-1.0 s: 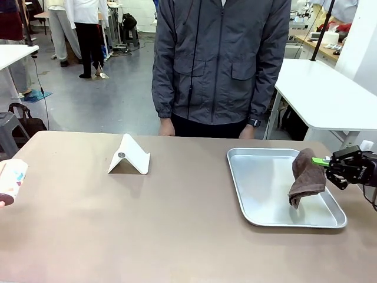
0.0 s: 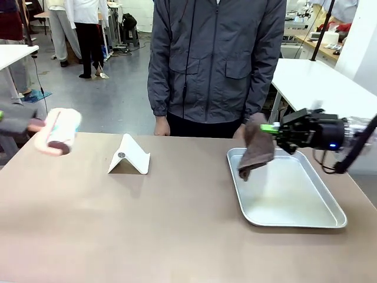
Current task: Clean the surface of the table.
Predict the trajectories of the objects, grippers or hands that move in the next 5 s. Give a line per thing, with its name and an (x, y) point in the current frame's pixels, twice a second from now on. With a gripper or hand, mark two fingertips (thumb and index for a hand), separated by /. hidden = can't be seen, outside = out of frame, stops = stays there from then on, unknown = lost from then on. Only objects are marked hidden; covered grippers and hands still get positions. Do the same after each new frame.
pink lint roller with black handle: (42, 127) (90, 115) (123, 119) (129, 124) (135, 129) (142, 134) (141, 136) (141, 142) (140, 146) (138, 146) (138, 149)
brown cloth: (257, 146) (214, 165) (196, 172) (197, 172) stops
robot's left gripper: outside (66, 97)/(62, 103) (109, 103)/(103, 107) (130, 118)/(124, 121) (135, 121)/(129, 124) (135, 119)/(129, 122) (135, 122)/(129, 124) (136, 127)/(130, 130) (135, 131)/(129, 133) (132, 131)/(127, 134) (133, 135)/(127, 137)
robot's right gripper: (265, 131)/(266, 129) (212, 151)/(212, 149) (195, 159)/(194, 158) (203, 160)/(202, 159) (205, 163)/(204, 161) (205, 163)/(204, 161) (205, 162)/(204, 161) (205, 163)/(204, 161) (204, 166)/(203, 165) stops

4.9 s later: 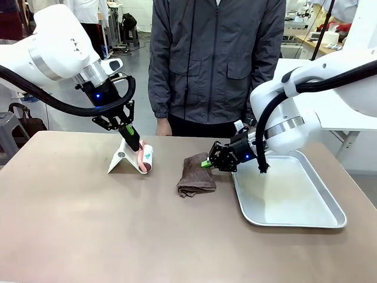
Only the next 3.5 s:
hand on the right: (239, 141)/(242, 149) (238, 141)/(242, 149) (238, 141)/(241, 149) (237, 141)/(241, 149) (236, 141)/(240, 149) (234, 141)/(237, 149) (231, 141)/(235, 149) (230, 141)/(233, 149)
robot's left gripper: (133, 134)/(127, 137) (136, 134)/(125, 138) (136, 131)/(118, 137) (126, 119)/(101, 129) (113, 114)/(89, 129) (77, 135)/(71, 154) (57, 134)/(66, 160) (57, 132)/(66, 159)
robot's right gripper: (203, 168)/(202, 166) (202, 167)/(201, 166) (203, 171)/(199, 166) (208, 175)/(197, 161) (215, 168)/(203, 150) (244, 166)/(243, 141) (275, 170)/(280, 144) (273, 171)/(278, 145)

